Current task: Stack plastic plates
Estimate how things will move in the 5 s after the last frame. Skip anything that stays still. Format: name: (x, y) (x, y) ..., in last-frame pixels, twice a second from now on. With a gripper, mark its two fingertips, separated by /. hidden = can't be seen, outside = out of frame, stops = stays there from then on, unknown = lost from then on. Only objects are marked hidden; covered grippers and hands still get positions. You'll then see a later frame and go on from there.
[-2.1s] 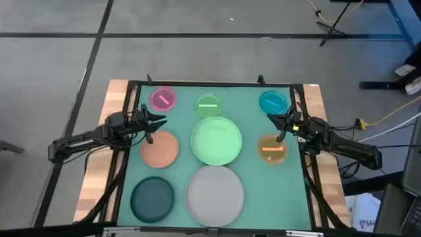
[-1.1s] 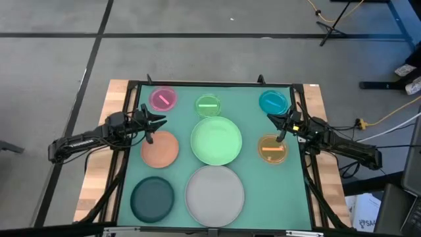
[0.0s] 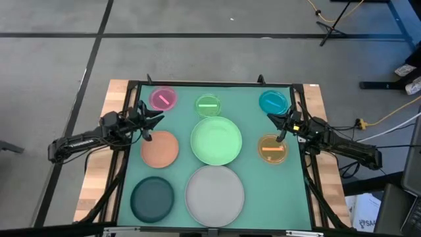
large light green plate: (216, 141) (216, 141) (216, 141) (216, 141) (216, 141) (216, 141) (217, 141) (217, 140) (216, 149) (213, 165) (210, 188)
robot's left gripper: (163, 112)/(164, 116) (168, 111)/(169, 114) (181, 114)/(183, 116) (193, 117)/(194, 119) (194, 119)/(196, 122) (195, 126)/(199, 131) (197, 130)/(200, 133) (201, 126)/(201, 126) (203, 121)/(203, 121) (204, 137)/(204, 138) (204, 161)/(204, 162)
robot's right gripper: (268, 115)/(268, 115) (264, 117)/(265, 116) (262, 113)/(263, 113) (258, 108)/(258, 108) (253, 110)/(253, 110) (253, 111)/(253, 110) (253, 110)/(253, 109) (254, 109)/(254, 109) (254, 109)/(254, 109) (253, 109)/(253, 109) (250, 120)/(250, 120)

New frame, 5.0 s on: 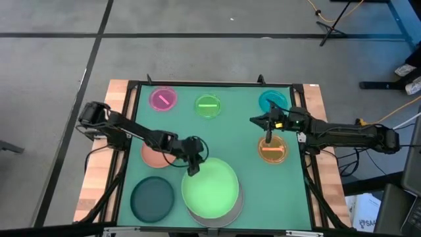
large light green plate: (210, 188) (211, 189) (213, 193) (214, 194) (214, 194) (213, 194) (213, 194) (214, 180) (216, 163) (217, 145) (218, 142)
large gray plate: (214, 196) (214, 196) (214, 196) (214, 196) (214, 196) (214, 196) (214, 196) (214, 183) (215, 166) (216, 149) (216, 145)
robot's left gripper: (204, 161)/(204, 162) (206, 162)/(206, 163) (203, 164)/(203, 168) (195, 178)/(194, 183) (197, 173)/(197, 178) (197, 173)/(197, 178) (197, 175)/(196, 180) (197, 175)/(197, 180) (197, 174)/(197, 179) (198, 172)/(198, 176) (190, 168)/(190, 173)
robot's right gripper: (250, 120)/(250, 120) (243, 138)/(243, 138) (246, 158)/(245, 155) (254, 182)/(252, 178) (249, 200)/(246, 196) (244, 203)/(241, 199) (242, 198)/(240, 194) (239, 188)/(239, 188) (232, 175)/(232, 174) (225, 171)/(224, 168) (230, 172)/(228, 164)

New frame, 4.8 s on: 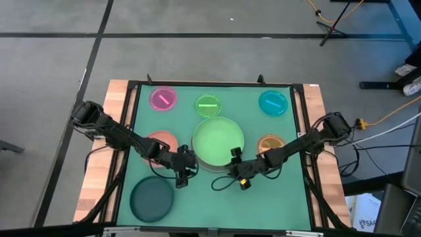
dark teal plate: (152, 199) (152, 199) (152, 199) (152, 200) (155, 203) (165, 202) (186, 191) (205, 165) (214, 145) (218, 140) (219, 140)
robot's left gripper: (196, 169)/(196, 174) (177, 176)/(177, 181) (160, 178)/(160, 183) (156, 176)/(157, 181) (157, 180)/(157, 183) (164, 182)/(164, 182) (183, 170)/(183, 170) (197, 142)/(197, 142) (205, 125)/(205, 125) (209, 123)/(209, 123) (208, 122)/(209, 124)
robot's right gripper: (227, 173)/(226, 166) (233, 174)/(231, 167) (234, 176)/(232, 168) (235, 178)/(233, 170) (238, 183)/(235, 175) (242, 191)/(240, 183) (243, 191)/(241, 183) (244, 184)/(243, 176) (254, 171)/(253, 163) (257, 166)/(257, 158) (256, 164)/(257, 156)

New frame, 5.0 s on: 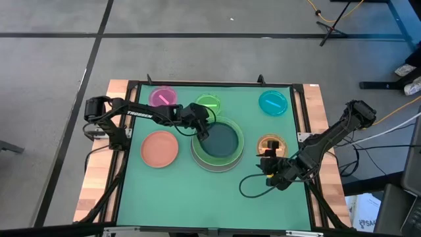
salmon pink plate: (160, 149) (160, 149) (160, 149) (161, 149) (162, 149) (163, 149) (163, 149) (170, 145) (179, 140) (195, 136) (215, 134)
robot's left gripper: (208, 122)/(209, 124) (201, 133)/(201, 137) (182, 154)/(183, 158) (173, 158)/(175, 162) (171, 160)/(172, 164) (170, 159)/(171, 163) (170, 164)/(171, 168) (171, 166)/(171, 167) (172, 160)/(172, 161) (196, 155)/(196, 156) (215, 151)/(215, 152)

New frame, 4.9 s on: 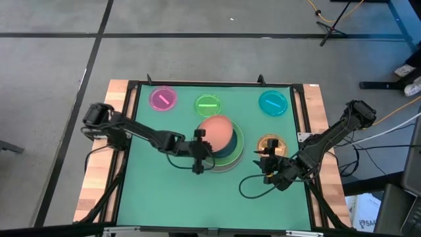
small translucent orange plate: (272, 149) (272, 149) (272, 149) (272, 149) (271, 147) (269, 145) (267, 142) (254, 140) (241, 139) (225, 140) (219, 138)
robot's left gripper: (213, 152)/(213, 152) (215, 154)/(214, 154) (214, 153)/(214, 156) (211, 159)/(211, 163) (211, 160)/(210, 165) (211, 160)/(211, 165) (210, 162)/(210, 167) (206, 165)/(205, 169) (204, 165)/(203, 170) (200, 165)/(200, 169) (194, 158)/(194, 163)
robot's right gripper: (254, 160)/(255, 152) (254, 160)/(255, 152) (254, 162)/(255, 153) (259, 173)/(259, 165) (263, 165)/(265, 157) (265, 158)/(266, 155) (264, 157)/(264, 156) (258, 154)/(258, 154) (243, 154)/(243, 154) (230, 153)/(230, 153) (223, 150)/(223, 150)

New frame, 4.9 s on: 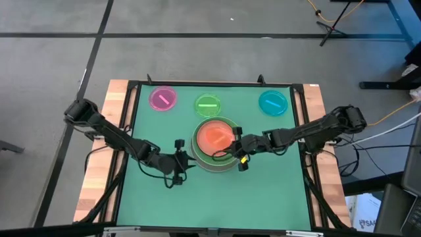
small translucent blue plate: (273, 103) (273, 103) (273, 103) (273, 103) (273, 103) (273, 103) (273, 103) (272, 103) (265, 102) (255, 107) (239, 118)
robot's left gripper: (196, 160)/(196, 165) (193, 154)/(193, 158) (194, 152)/(194, 157) (196, 148)/(196, 153) (198, 142)/(197, 147) (193, 137)/(192, 142) stops
robot's right gripper: (224, 150)/(224, 150) (222, 148)/(222, 148) (221, 149)/(221, 145) (231, 144)/(231, 139) (248, 122)/(250, 118) (260, 111)/(263, 108) (261, 110)/(264, 106) (261, 110)/(262, 109) (261, 110)/(261, 109) (251, 113)/(251, 113) (229, 136)/(229, 136)

